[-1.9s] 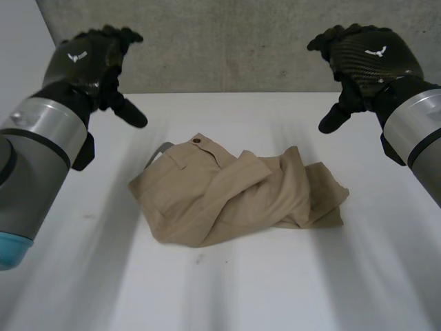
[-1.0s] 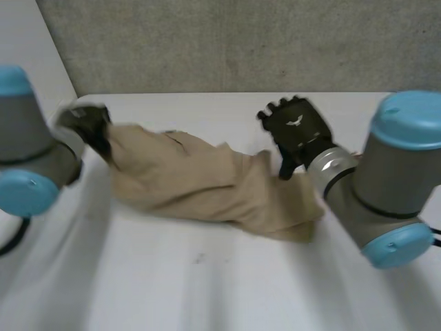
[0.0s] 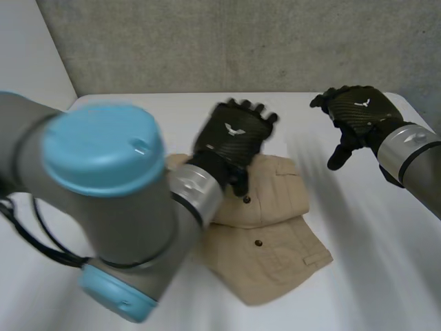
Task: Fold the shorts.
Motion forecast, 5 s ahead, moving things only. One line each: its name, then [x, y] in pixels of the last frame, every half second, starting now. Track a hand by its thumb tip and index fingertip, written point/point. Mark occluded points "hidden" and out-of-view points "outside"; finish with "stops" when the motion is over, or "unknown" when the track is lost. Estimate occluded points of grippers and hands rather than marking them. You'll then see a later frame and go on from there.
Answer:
khaki shorts: [236, 217] [236, 217] [236, 217] [234, 203] [229, 194] [227, 188] [228, 187] [234, 183] [247, 169] [262, 154] [277, 178]
left robot hand: [241, 192]/[274, 118] [176, 254]/[191, 198] [185, 239]/[195, 198] [194, 210]/[200, 174] [183, 244]/[193, 203] [187, 258]/[201, 217] [204, 243]/[216, 210] [198, 223]/[205, 208] [168, 170]/[174, 154] [119, 70]/[119, 56] [182, 116]/[189, 95]
right robot hand: [332, 166]/[313, 104] [338, 252]/[298, 199] [318, 277]/[283, 231] [307, 256]/[290, 235] [311, 206]/[301, 188] [313, 178]/[307, 161] [312, 182]/[306, 164] [314, 176]/[309, 158] [336, 138]/[330, 118] [374, 56]/[368, 30] [337, 108]/[329, 84]

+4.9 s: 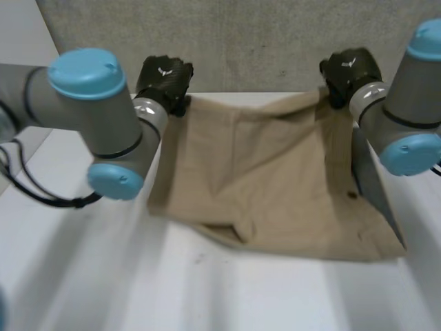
khaki shorts: [276, 178] [282, 176] [284, 175] [282, 174] [271, 181] [262, 189] [265, 189] [268, 189] [273, 185] [258, 155] [240, 94]
left robot hand: [181, 113]/[187, 100] [186, 127]/[197, 73] [195, 197]/[208, 133] [198, 219]/[207, 181] [184, 183]/[191, 162] [173, 172]/[182, 149] [178, 196]/[188, 164] [182, 219]/[194, 180] [182, 200]/[191, 177] [150, 140]/[159, 116] outside
right robot hand: [336, 104]/[328, 86] [343, 125]/[334, 76] [370, 186]/[351, 134] [381, 213]/[365, 184] [365, 195]/[356, 178] [350, 183]/[344, 166] [349, 182]/[344, 166] [348, 182]/[344, 166] [353, 172]/[348, 154] [385, 130]/[377, 113] outside

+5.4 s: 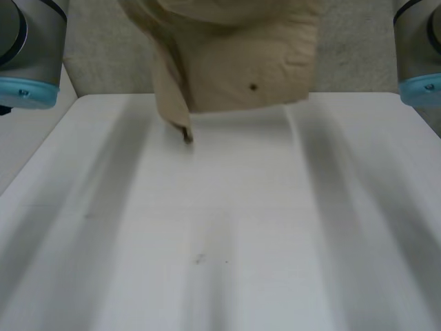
khaki shorts: [227, 40] [207, 121] [183, 142] [178, 142] [179, 142] [213, 158] [264, 139] [253, 101] [237, 158] [239, 180] [239, 182]
left robot hand: outside [147, 155]/[158, 130] [160, 93]/[169, 70] [160, 78]/[167, 56] [155, 79]/[162, 57] [145, 117]/[152, 93] [134, 172]/[141, 146] outside [146, 184]/[154, 161] [146, 236]/[157, 208] [142, 244]/[153, 218]
right robot hand: outside [323, 173]/[310, 125] [287, 196]/[273, 151] [280, 194]/[269, 157] [281, 183]/[275, 158] [316, 160]/[309, 141] [367, 135]/[354, 116] outside [327, 183]/[317, 162] [330, 220]/[318, 199] [330, 224]/[318, 202]

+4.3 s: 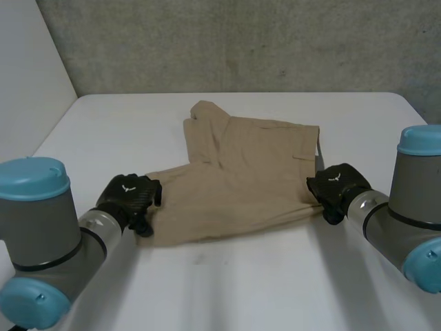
khaki shorts: [238, 179] [239, 182] [240, 184] [247, 193] [255, 205] [258, 210] [258, 209] [257, 208] [257, 208] [257, 209] [253, 222]
left robot hand: [148, 233]/[158, 203] [144, 241]/[155, 214] [139, 249]/[152, 225] [146, 249]/[161, 221] [155, 246]/[173, 213] [149, 265]/[168, 231] [143, 262]/[158, 234] [142, 255]/[153, 236] [142, 254]/[152, 233] [142, 263]/[155, 241] [158, 242]/[174, 216]
right robot hand: [329, 218]/[318, 197] [330, 222]/[318, 201] [330, 226]/[318, 205] [337, 239]/[316, 209] [345, 255]/[313, 213] [347, 273]/[311, 226] [346, 277]/[318, 240] [348, 266]/[329, 242] [348, 265]/[329, 241] [348, 266]/[329, 242] [352, 268]/[327, 230]

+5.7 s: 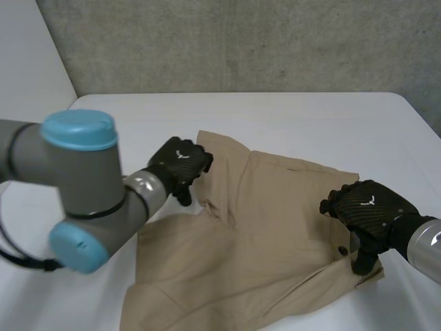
khaki shorts: [245, 245] [245, 246] [244, 245] [243, 245] [243, 245] [243, 243] [243, 240] [243, 237] [247, 230] [252, 222] [258, 212]
left robot hand: [186, 203]/[207, 168] [204, 187]/[225, 164] [175, 191]/[194, 174] [152, 197]/[181, 168] [174, 186]/[200, 150] [170, 209]/[195, 167] [159, 240]/[184, 191] [148, 272]/[173, 216] [156, 282]/[177, 230] [168, 286]/[185, 242] [178, 274]/[191, 237]
right robot hand: [359, 271]/[324, 209] [358, 281]/[319, 218] [358, 283]/[318, 222] [358, 283]/[318, 222] [357, 285]/[317, 223] [353, 275]/[320, 226] [347, 263]/[325, 229] [342, 251]/[329, 232] [342, 241]/[332, 224] [343, 231]/[333, 214] [345, 218]/[336, 200]

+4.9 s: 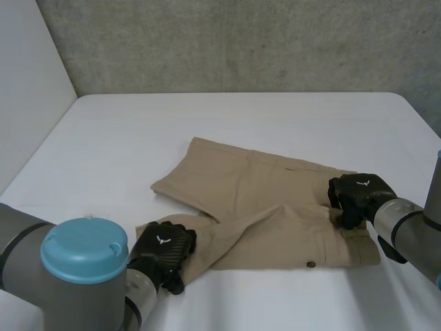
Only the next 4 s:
khaki shorts: [256, 215] [262, 199] [267, 185] [266, 181] [267, 181] [274, 180] [280, 179] [269, 184] [256, 189]
left robot hand: [178, 290]/[191, 251] [180, 211]/[192, 182] [185, 147]/[198, 121] [199, 147]/[218, 96] [185, 154]/[205, 95] [167, 178]/[184, 117] [150, 201]/[163, 140] [192, 178]/[206, 113] [236, 150]/[254, 82]
right robot hand: [345, 223]/[335, 205] [348, 198]/[339, 178] [348, 175]/[340, 149] [340, 169]/[331, 121] [346, 183]/[337, 129] [336, 166]/[325, 129] [325, 149]/[313, 128] [309, 156]/[296, 118] [296, 166]/[282, 108]

